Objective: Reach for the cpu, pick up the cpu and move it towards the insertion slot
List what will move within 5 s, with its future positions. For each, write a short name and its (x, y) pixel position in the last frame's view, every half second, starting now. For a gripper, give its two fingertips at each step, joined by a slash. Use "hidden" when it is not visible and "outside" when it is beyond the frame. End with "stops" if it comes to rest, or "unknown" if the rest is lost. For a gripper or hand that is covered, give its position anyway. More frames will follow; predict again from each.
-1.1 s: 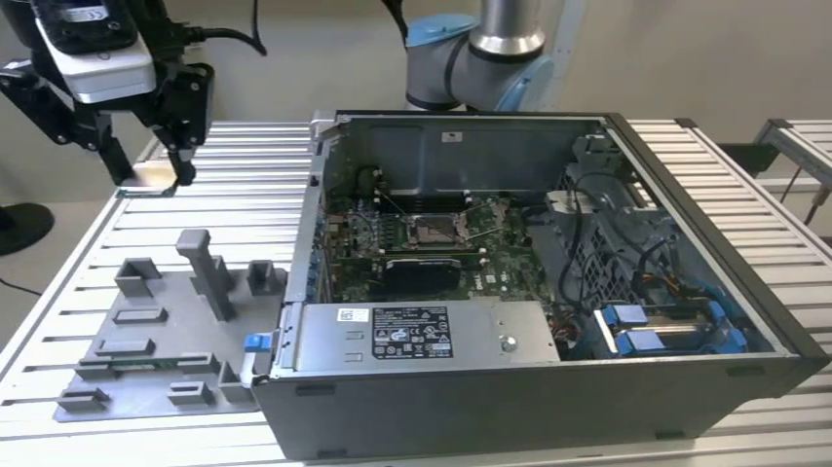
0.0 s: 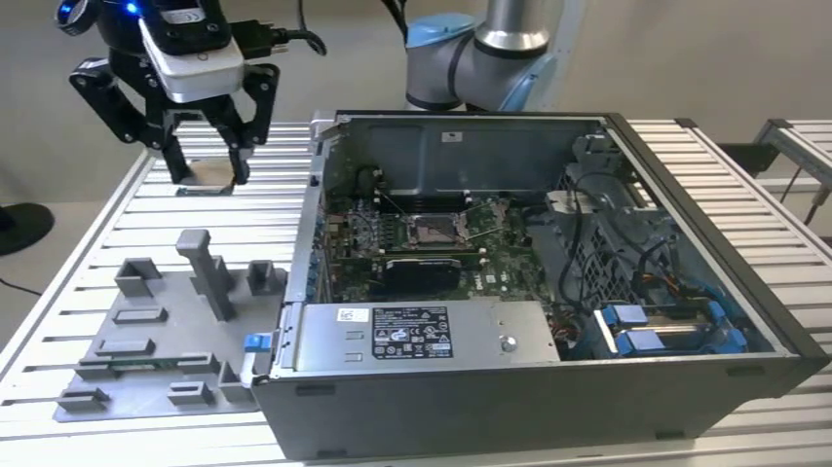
square CPU chip: (208, 178) (232, 176) (255, 176) (283, 175) (306, 174) (330, 174) (358, 174) (384, 173) (408, 173) (433, 173) (449, 172)
black two-finger gripper: (183, 180)/(241, 180) (206, 180)/(264, 180) (226, 179)/(285, 180) (254, 179)/(314, 180) (277, 178)/(336, 179) (300, 178)/(359, 179) (328, 177)/(387, 179) (356, 176)/(414, 179) (379, 176)/(436, 179) (404, 175)/(461, 178) (421, 175)/(476, 177)

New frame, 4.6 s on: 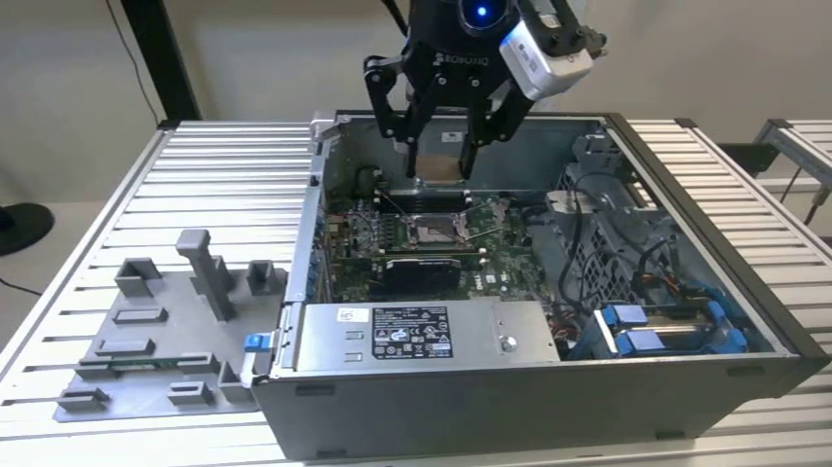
square CPU chip: (438, 173) (452, 172) (466, 171) (466, 165) (462, 157) (458, 149) (454, 140) (450, 131) (447, 123) (443, 116) (438, 110)
black two-finger gripper: (410, 175)/(465, 178) (424, 175)/(479, 177) (438, 175)/(493, 177) (438, 169)/(491, 170) (435, 161)/(487, 163) (432, 154)/(482, 155) (428, 145)/(477, 147) (424, 135)/(473, 137) (421, 127)/(469, 129) (418, 120)/(465, 122) (415, 114)/(461, 115)

